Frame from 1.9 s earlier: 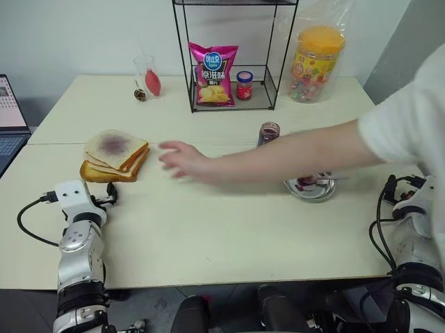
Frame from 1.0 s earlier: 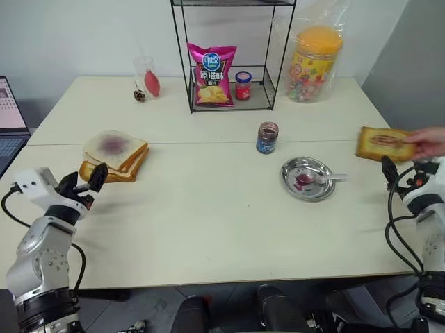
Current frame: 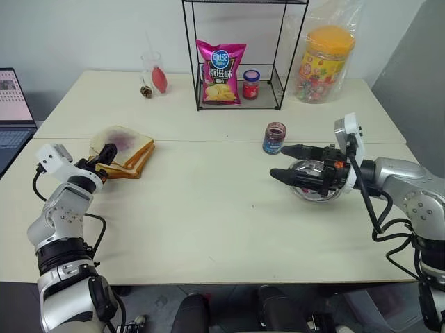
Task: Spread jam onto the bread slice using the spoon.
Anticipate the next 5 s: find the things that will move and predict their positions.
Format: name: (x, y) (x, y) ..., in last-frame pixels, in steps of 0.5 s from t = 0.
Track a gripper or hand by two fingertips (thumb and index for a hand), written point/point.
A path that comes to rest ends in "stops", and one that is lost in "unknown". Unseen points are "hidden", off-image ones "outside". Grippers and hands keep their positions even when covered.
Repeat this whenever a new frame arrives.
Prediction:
white bread slice with purple stain: (122, 144) (124, 144) (124, 144) (125, 144) (130, 142) (136, 139) (175, 126) (220, 176) (227, 190) stops
golden toast slice: hidden hidden hidden hidden hidden hidden hidden hidden (399, 300) (387, 303) hidden
left gripper: (113, 144)/(108, 157) (118, 136)/(111, 153) (112, 135)/(108, 151) (119, 134)/(113, 149) (120, 140)/(117, 148) (119, 138)/(117, 144) (157, 122)/(155, 127) (206, 168)/(204, 171) (212, 181)/(205, 172) (231, 183)/(225, 157) (253, 182)/(248, 150)
right gripper: (270, 172)/(281, 150) (270, 169)/(282, 148) (273, 164)/(285, 144) (273, 163)/(286, 144) (274, 160)/(289, 142) (273, 160)/(287, 142) (276, 166)/(288, 145) (283, 188)/(295, 166) (296, 190)/(311, 172) (338, 185)/(346, 181) (354, 170)/(360, 191)
human hand: outside outside outside outside outside outside outside outside (413, 296)/(419, 305) (387, 298)/(394, 310) (373, 297)/(381, 307)

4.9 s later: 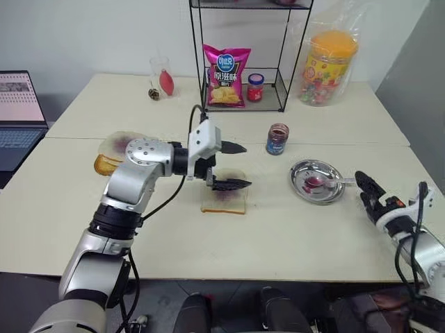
clear plastic spoon: (330, 182) (327, 180) (326, 180) (325, 179) (336, 93) (307, 105) (290, 115) (286, 120) stops
left gripper: (252, 182)/(248, 151) (257, 182)/(251, 150) (256, 181)/(250, 149) (256, 180)/(250, 148) (243, 141)/(225, 119) (242, 146)/(222, 127) stops
right gripper: (357, 173)/(362, 194) (345, 158)/(350, 182) (346, 162)/(349, 178) (346, 165)/(348, 174) (364, 61)/(365, 76) (321, 74)/(324, 89) (293, 89)/(299, 102) (289, 96)/(295, 108) (295, 99)/(299, 109) (299, 100)/(302, 110) (299, 96)/(302, 107)

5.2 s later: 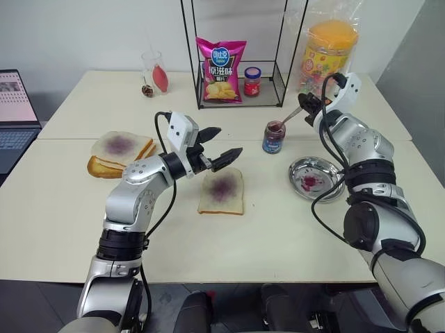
clear plastic spoon: (287, 119) (290, 116) (293, 115) (290, 111) (249, 143) (233, 170) (231, 167) (225, 169) (226, 171) (229, 168) (239, 170)
left gripper: (243, 148)/(222, 129) (242, 148)/(221, 129) (240, 149)/(220, 130) (234, 149)/(216, 129) (196, 200)/(179, 177) (188, 218)/(168, 196) (189, 216)/(170, 194) (183, 222)/(164, 200) (176, 225)/(157, 204) (177, 221)/(159, 201) (181, 218)/(163, 197)
right gripper: (299, 95)/(302, 106) (305, 95)/(308, 105) (310, 95)/(313, 105) (311, 93)/(313, 103) (262, 115)/(265, 126) (235, 142)/(243, 154) (234, 138)/(241, 151) (229, 140)/(236, 152) (227, 143)/(235, 154) (234, 138)/(241, 149) (245, 143)/(251, 153)

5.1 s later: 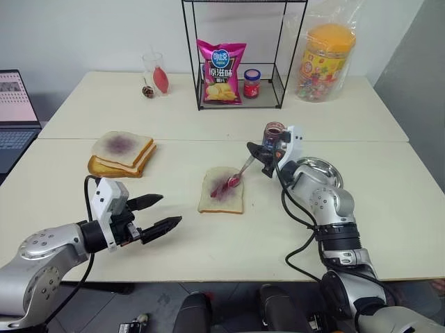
clear plastic spoon: (241, 171) (239, 161) (244, 170) (238, 167) (243, 168) (255, 154) (297, 160) (330, 175) (323, 175) stops
left gripper: (182, 217)/(163, 196) (182, 216)/(163, 194) (183, 214)/(164, 193) (184, 214)/(166, 193) (185, 214)/(167, 192) (202, 196)/(188, 169) (235, 190)/(228, 159) (258, 193)/(253, 163) (257, 191)/(252, 161) (254, 187)/(248, 157) (244, 179)/(235, 150)
right gripper: (248, 144)/(252, 154) (249, 134)/(254, 146) (254, 143)/(259, 154) (248, 140)/(253, 151) (254, 143)/(258, 153) (269, 125)/(274, 137) (315, 133)/(319, 146) (351, 155)/(352, 166) (344, 155)/(345, 167) (346, 151)/(352, 161) (349, 144)/(368, 150)

